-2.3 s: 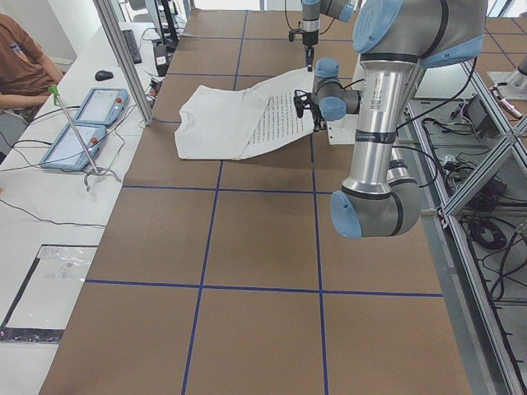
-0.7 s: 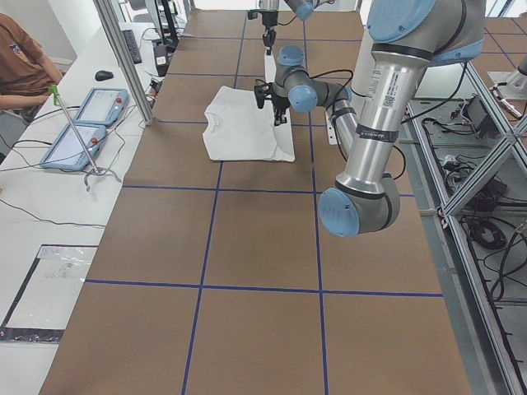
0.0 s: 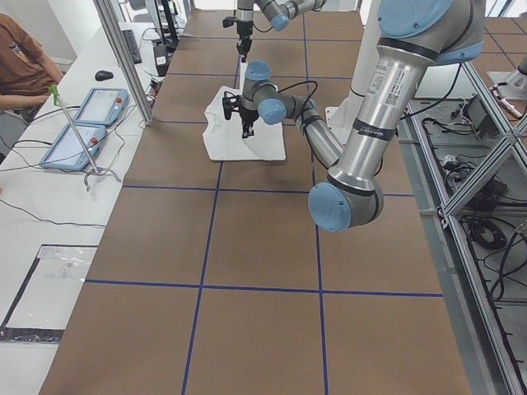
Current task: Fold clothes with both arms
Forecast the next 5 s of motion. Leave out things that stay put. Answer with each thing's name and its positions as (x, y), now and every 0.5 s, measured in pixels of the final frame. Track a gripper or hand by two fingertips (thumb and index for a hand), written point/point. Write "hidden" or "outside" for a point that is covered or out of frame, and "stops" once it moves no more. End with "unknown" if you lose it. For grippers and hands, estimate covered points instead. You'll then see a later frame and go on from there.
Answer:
robot's left gripper: (244, 138)/(244, 137) (230, 146)/(230, 145) (217, 149)/(217, 149) (212, 155)/(212, 155) (210, 156)/(209, 156) (210, 156)/(209, 153) (209, 161)/(206, 144) (207, 159)/(204, 141) stops
robot's right gripper: (244, 63)/(244, 63) (236, 68)/(236, 68) (229, 74)/(229, 73) (225, 77)/(225, 77) (221, 80)/(222, 80) (220, 81)/(222, 79) (218, 79)/(225, 74) (242, 81)/(249, 76) (260, 92)/(266, 85) (264, 96)/(270, 88) (266, 90)/(267, 89)

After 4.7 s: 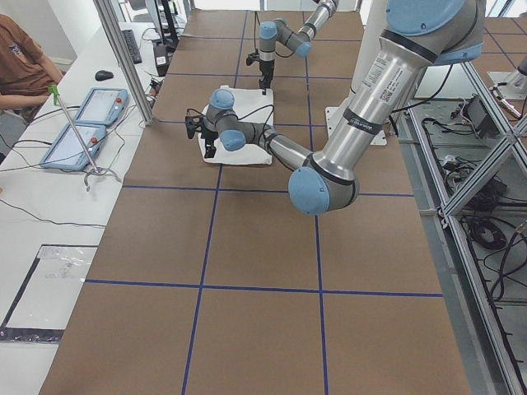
white T-shirt: (237, 127) (245, 120) (254, 113) (266, 109) (280, 105) (294, 101) stops
robot's left gripper: (206, 157)/(203, 139) (205, 158)/(202, 140) (205, 156)/(202, 139) (204, 155)/(201, 138) (204, 158)/(201, 140) (204, 156)/(201, 138) (207, 150)/(204, 132) (239, 127)/(236, 109) (283, 127)/(276, 111) (302, 138)/(295, 124) (302, 141)/(295, 127)
robot's right gripper: (265, 95)/(269, 90) (267, 86)/(267, 85) (282, 73)/(282, 72) (314, 71)/(314, 71) (340, 71)/(340, 71) (347, 74)/(348, 72) (336, 80)/(344, 67) (308, 75)/(318, 64) (284, 61)/(293, 51) (273, 57)/(281, 48) (270, 57)/(278, 48)

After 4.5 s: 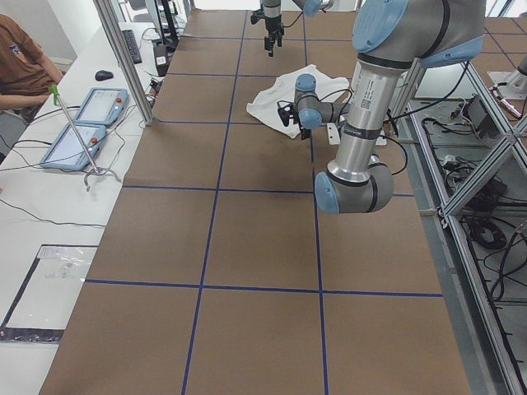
white T-shirt: (297, 100) (297, 100) (297, 100) (297, 99) (297, 99) (287, 104) (274, 110) (263, 115) (252, 119) (243, 122) (241, 122)
robot's left gripper: (303, 139)/(295, 125) (302, 141)/(295, 127) (298, 140)/(292, 126) (295, 139)/(290, 130) (292, 134)/(292, 133) (280, 132)/(279, 131) (253, 134)/(252, 133) (226, 139)/(226, 139) (202, 137)/(202, 136) (192, 130)/(192, 129) (184, 134)/(184, 121)
robot's right gripper: (272, 57)/(280, 48) (270, 57)/(278, 48) (270, 57)/(278, 48) (270, 57)/(278, 48) (269, 56)/(277, 47) (267, 55)/(276, 46) (258, 53)/(266, 46) (250, 50)/(259, 44) stops

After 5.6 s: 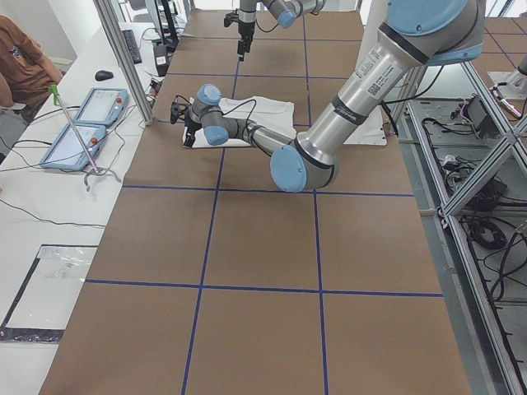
robot's left gripper: (187, 146)/(188, 128) (202, 147)/(205, 128) (208, 145)/(211, 126) (217, 150)/(220, 131) (218, 151)/(220, 132) (219, 152)/(221, 132) (218, 150)/(221, 131) (218, 149)/(220, 130) (220, 148)/(222, 129) stops
robot's right gripper: (242, 63)/(248, 54) (235, 83)/(240, 72) (237, 103)/(241, 90) (245, 112)/(247, 99) (247, 113)/(248, 99) (247, 113)/(248, 99) (246, 111)/(247, 97) (248, 100)/(249, 87) (250, 94)/(250, 80) (256, 98)/(256, 85) (262, 106)/(262, 92)

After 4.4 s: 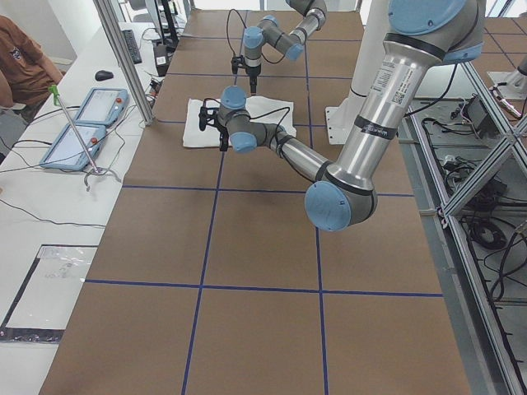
seated person's hand: outside outside outside (49, 60)/(56, 59) (54, 65)/(62, 66) (50, 62)/(57, 61) (48, 59)/(54, 58) (49, 60)/(55, 59) (46, 58)/(50, 56) (44, 56)/(44, 53) outside
robot's left gripper: (222, 148)/(223, 129) (222, 149)/(224, 130) (223, 150)/(224, 131) (223, 151)/(224, 132) (223, 152)/(224, 133) (223, 153)/(225, 134) (223, 153)/(225, 134) (223, 152)/(225, 133) (223, 150)/(224, 131) (227, 147)/(227, 128) (265, 142)/(260, 124)
robot's right gripper: (254, 96)/(254, 83) (261, 105)/(261, 91) (260, 109)/(260, 95) (260, 110)/(260, 96) (263, 104)/(264, 90) (263, 106)/(263, 93) (263, 107)/(263, 93) (265, 103)/(265, 90) (271, 92)/(270, 79) (272, 86)/(272, 74) (271, 77)/(271, 66)

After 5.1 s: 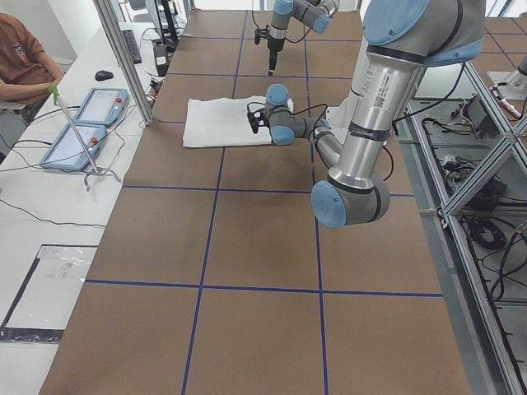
robot's left gripper: (272, 142)/(266, 125) (292, 142)/(283, 128) (294, 141)/(286, 130) (295, 142)/(287, 131) (295, 140)/(288, 130) (293, 141)/(287, 132) (292, 140)/(287, 133) (291, 135)/(290, 134) (292, 129)/(291, 129) stops
robot's right gripper: (271, 76)/(271, 66) (270, 74)/(271, 64) (269, 73)/(271, 64) (269, 73)/(270, 63) (269, 72)/(270, 63) (268, 72)/(270, 63) (268, 72)/(270, 63) (268, 72)/(270, 63) (275, 79)/(279, 70) (279, 94)/(287, 85) (278, 101)/(288, 92)

